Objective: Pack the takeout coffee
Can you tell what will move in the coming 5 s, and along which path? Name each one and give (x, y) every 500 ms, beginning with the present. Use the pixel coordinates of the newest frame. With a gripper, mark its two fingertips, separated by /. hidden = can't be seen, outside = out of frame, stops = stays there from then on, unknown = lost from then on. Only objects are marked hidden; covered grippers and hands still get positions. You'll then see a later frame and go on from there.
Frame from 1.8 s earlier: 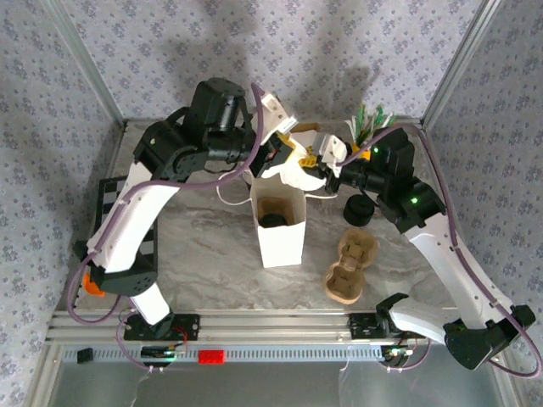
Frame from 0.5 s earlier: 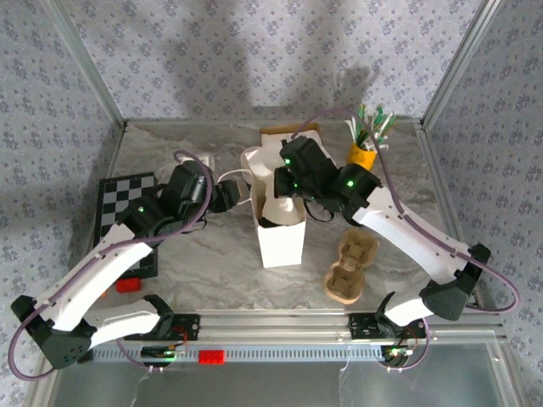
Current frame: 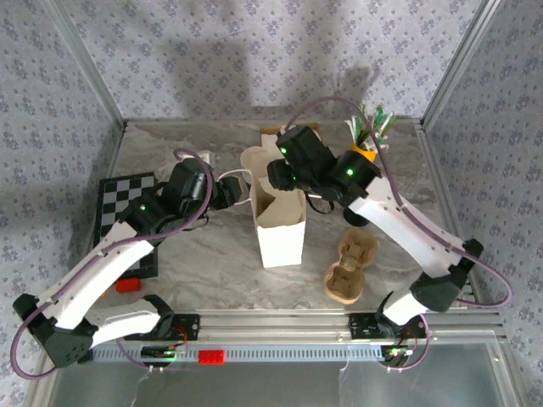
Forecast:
white paper napkin: (294, 152) (294, 152) (295, 151) (296, 151) (297, 150) (297, 149) (309, 147) (336, 145) (348, 147) (356, 151) (330, 152)
robot's left gripper: (217, 189)/(234, 184) (215, 187)/(233, 183) (197, 167)/(218, 165) (197, 161)/(221, 163) (199, 160)/(223, 161) (199, 160)/(223, 161) (196, 151)/(222, 152) (246, 150)/(272, 160) (313, 150)/(336, 168) (337, 153)/(338, 154) (317, 137)/(317, 137)
robot's right gripper: (275, 171)/(289, 169) (279, 169)/(290, 167) (340, 167)/(355, 174) (330, 166)/(344, 173) (326, 163)/(335, 167) (329, 161)/(329, 162) (331, 139)/(331, 139) (348, 122)/(348, 122) (361, 129)/(361, 129) (368, 134)/(368, 134) (374, 171)/(388, 168)

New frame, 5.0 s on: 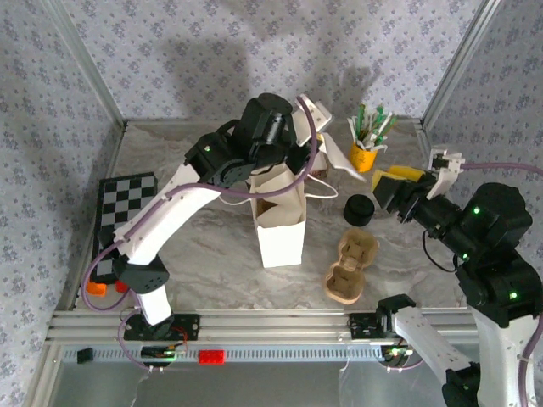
white paper napkin: (279, 198) (279, 198) (279, 198) (279, 198) (279, 198) (279, 198) (279, 201) hidden (284, 207) stops
white paper napkin: (330, 152) (309, 159) (293, 172) (287, 184) (286, 165) (289, 148) (283, 171) (277, 192) (271, 193) (268, 198) (269, 197)
robot's left gripper: (316, 137)/(316, 138) (299, 147)/(299, 147) (289, 148)/(289, 148) (286, 159)/(286, 159) (286, 153)/(287, 154) (202, 129)/(231, 141) (206, 180)/(227, 178) (209, 178)/(228, 175) (208, 177)/(228, 174) stops
robot's right gripper: (374, 171)/(388, 168) (332, 166)/(351, 153) (290, 193)/(306, 160) (292, 177)/(308, 140) (288, 161)/(288, 161) (300, 149)/(301, 149) (284, 171)/(284, 171) (274, 196)/(285, 192) (272, 174)/(284, 169) (277, 196)/(285, 192) (269, 170)/(278, 167)

